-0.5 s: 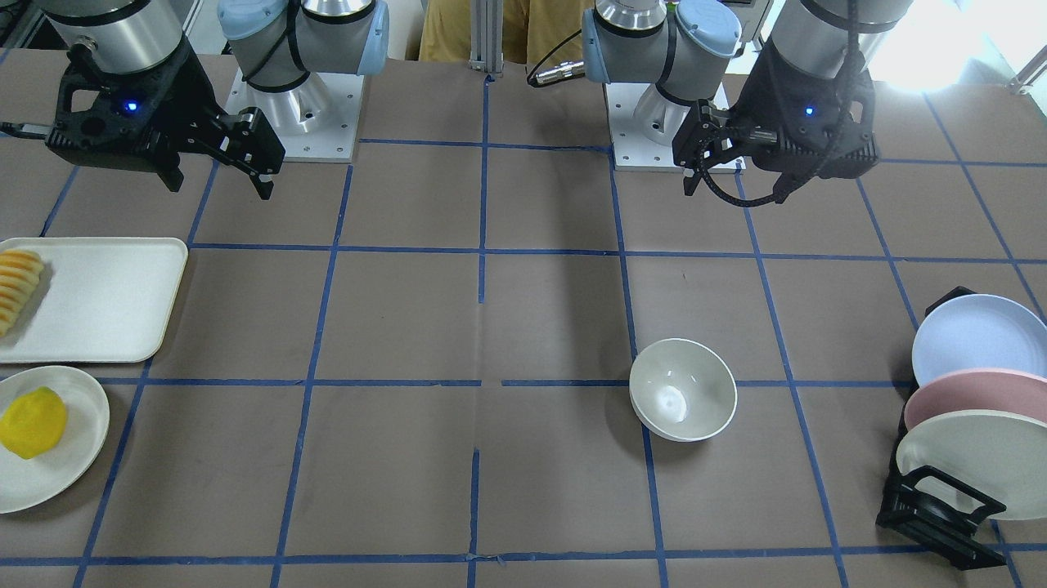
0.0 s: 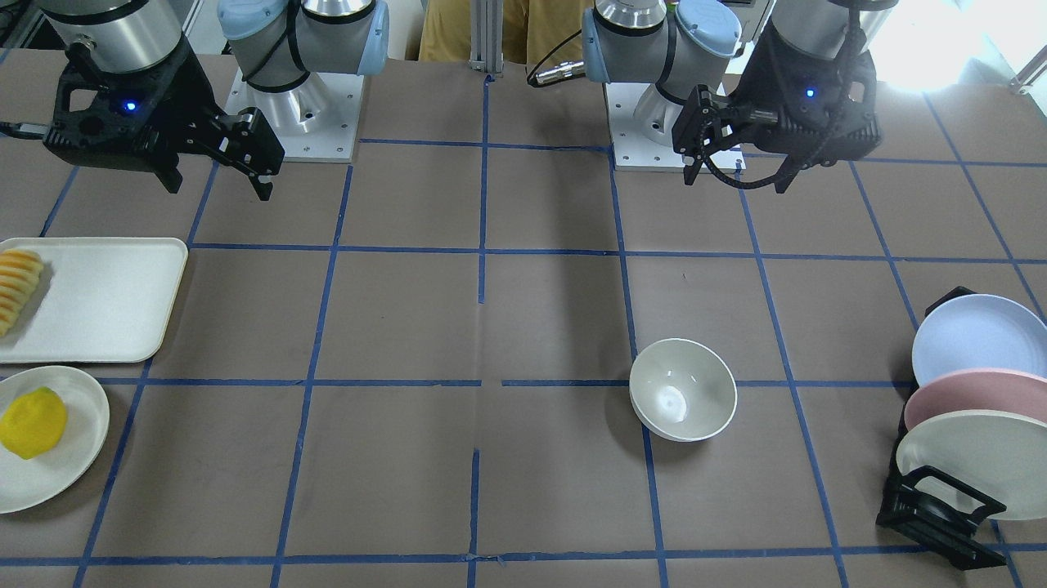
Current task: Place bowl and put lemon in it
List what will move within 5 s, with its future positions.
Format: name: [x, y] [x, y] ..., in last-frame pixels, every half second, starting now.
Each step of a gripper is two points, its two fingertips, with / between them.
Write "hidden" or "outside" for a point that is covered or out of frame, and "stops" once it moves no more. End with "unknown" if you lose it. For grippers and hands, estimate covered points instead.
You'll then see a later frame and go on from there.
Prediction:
white bowl: [682, 389] [682, 389] [682, 389] [682, 389] [681, 389] [679, 389] [677, 389] [608, 385] [500, 377] [478, 376] [478, 376]
yellow lemon: [31, 421] [31, 421] [31, 421] [31, 421] [31, 421] [31, 421] [31, 421] [29, 411] [34, 386] [134, 359] [299, 343]
robot's left gripper: [773, 190]/[691, 183] [773, 258]/[696, 252] [782, 344]/[718, 338] [759, 378]/[703, 373] [743, 390]/[697, 386] [725, 397]/[708, 395] [717, 396]/[717, 396] [636, 388]/[636, 388] [546, 383]/[546, 383] [526, 380]/[519, 380] [608, 372]/[548, 373]
robot's right gripper: [265, 194]/[183, 187] [236, 230]/[153, 221] [126, 295]/[42, 288] [57, 359]/outside [28, 394]/outside [47, 426]/outside [66, 435]/outside [67, 423]/[23, 427] [61, 395]/[14, 396] [161, 372]/[114, 366] [331, 354]/[287, 344]

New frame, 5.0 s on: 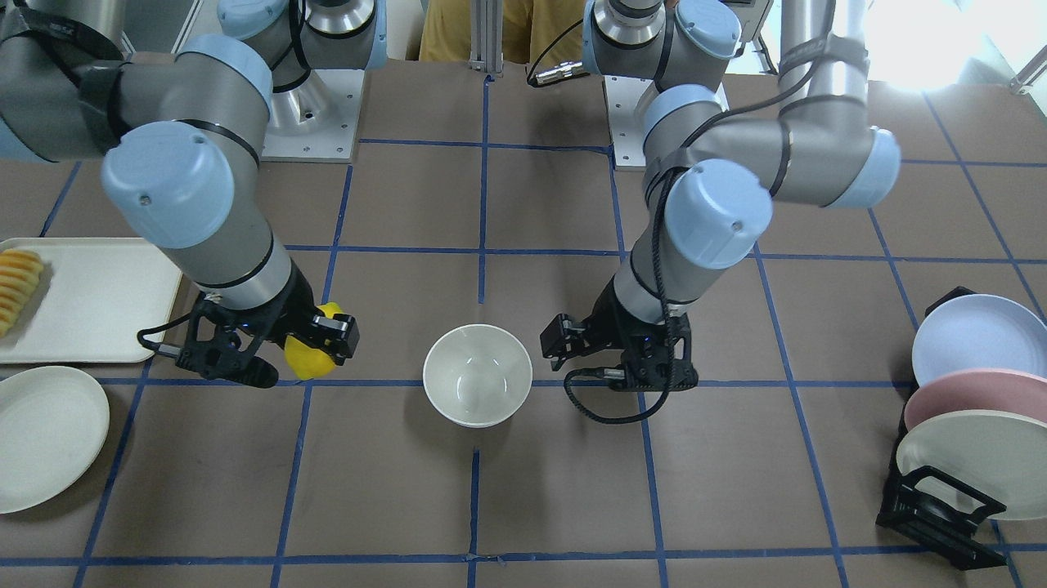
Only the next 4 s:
yellow lemon: [314, 341] [396, 358] [470, 373] [474, 379] stops
robot's left gripper: [619, 365]/[557, 366] [746, 262]/[674, 252] [761, 198]/[683, 184] [757, 188]/[676, 174] [795, 182]/[712, 173] stops
robot's right gripper: [341, 354]/[297, 344] [451, 364]/[408, 357] [492, 371]/[452, 366] [492, 376]/[454, 372] [494, 385]/[456, 380] [506, 379]/[447, 372] [488, 341]/[423, 334] [371, 273]/[299, 260] [314, 229]/[239, 216]

